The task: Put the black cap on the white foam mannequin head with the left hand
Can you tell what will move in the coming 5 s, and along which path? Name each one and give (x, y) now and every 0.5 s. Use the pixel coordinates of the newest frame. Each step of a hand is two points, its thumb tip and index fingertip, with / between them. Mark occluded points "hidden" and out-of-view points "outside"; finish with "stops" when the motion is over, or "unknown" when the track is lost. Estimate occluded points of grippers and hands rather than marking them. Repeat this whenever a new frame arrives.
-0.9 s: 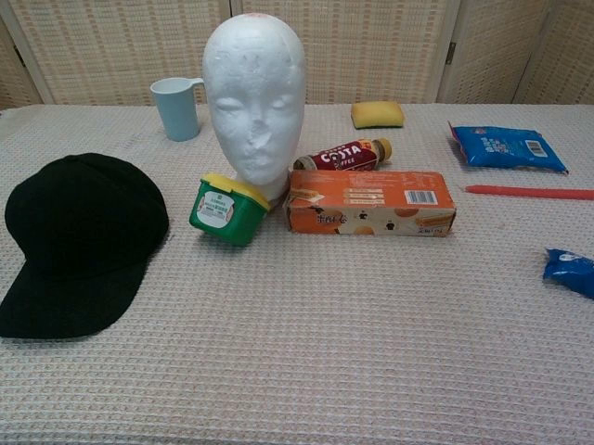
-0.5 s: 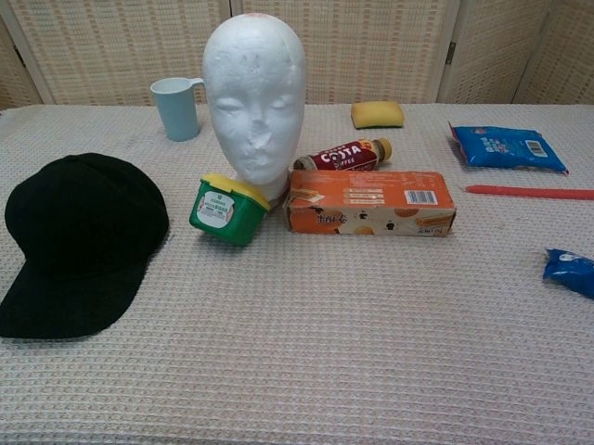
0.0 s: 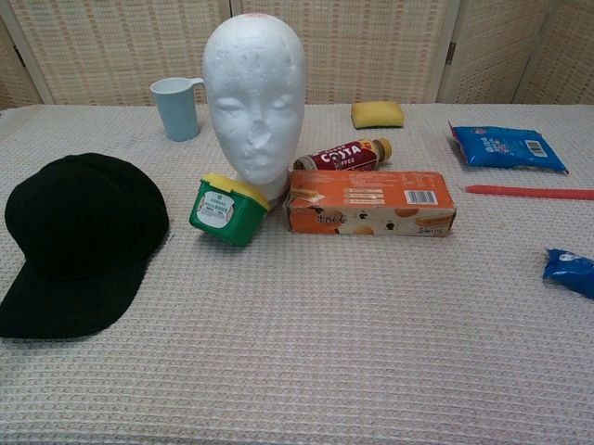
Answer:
black baseball cap: (82, 245) (82, 245) (82, 245) (86, 233) (90, 202) (79, 158) (67, 42) (144, 0) (232, 0) (251, 58) (252, 57)
left robot hand: outside (16, 373)/(28, 331) (40, 347)/(48, 316) (46, 316)/(53, 293) (28, 263)/(32, 242) (2, 195)/(0, 174) outside outside (143, 19)/(148, 0) (155, 102)/(163, 66) (140, 147)/(122, 1)

